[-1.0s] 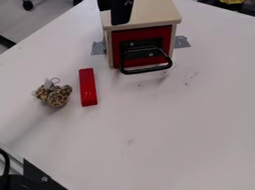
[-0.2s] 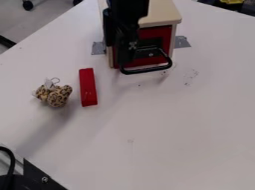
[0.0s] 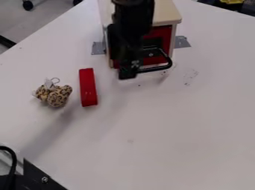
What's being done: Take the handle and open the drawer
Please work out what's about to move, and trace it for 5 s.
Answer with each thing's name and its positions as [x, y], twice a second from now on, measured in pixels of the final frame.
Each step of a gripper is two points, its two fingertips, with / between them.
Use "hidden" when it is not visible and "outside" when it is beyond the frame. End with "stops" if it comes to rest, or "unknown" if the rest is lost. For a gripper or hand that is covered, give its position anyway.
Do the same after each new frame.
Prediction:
red drawer with black handle: [141, 47] [141, 47] [141, 47] [141, 47] [141, 47] [141, 47] [141, 47] [142, 50] [142, 55] [141, 58] [136, 63]
black robot gripper: [127, 78]/[114, 58] [130, 86]/[119, 66] [139, 85]/[128, 66] [148, 84]/[137, 65] [153, 84]/[143, 65] [155, 84]/[146, 68] [154, 78]/[151, 72] [154, 82]/[151, 76] [153, 91]/[152, 84] [151, 93]/[150, 85] [142, 103]/[142, 95]

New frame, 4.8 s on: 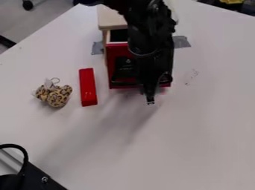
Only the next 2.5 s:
red drawer with black handle: [139, 59] [133, 70] [131, 75] [134, 71] [135, 70] [136, 70]
black robot gripper: [147, 94]/[147, 86] [134, 118]/[135, 109] [129, 131]/[130, 121] [135, 126]/[136, 116] [149, 108]/[146, 98] [161, 91]/[156, 80]

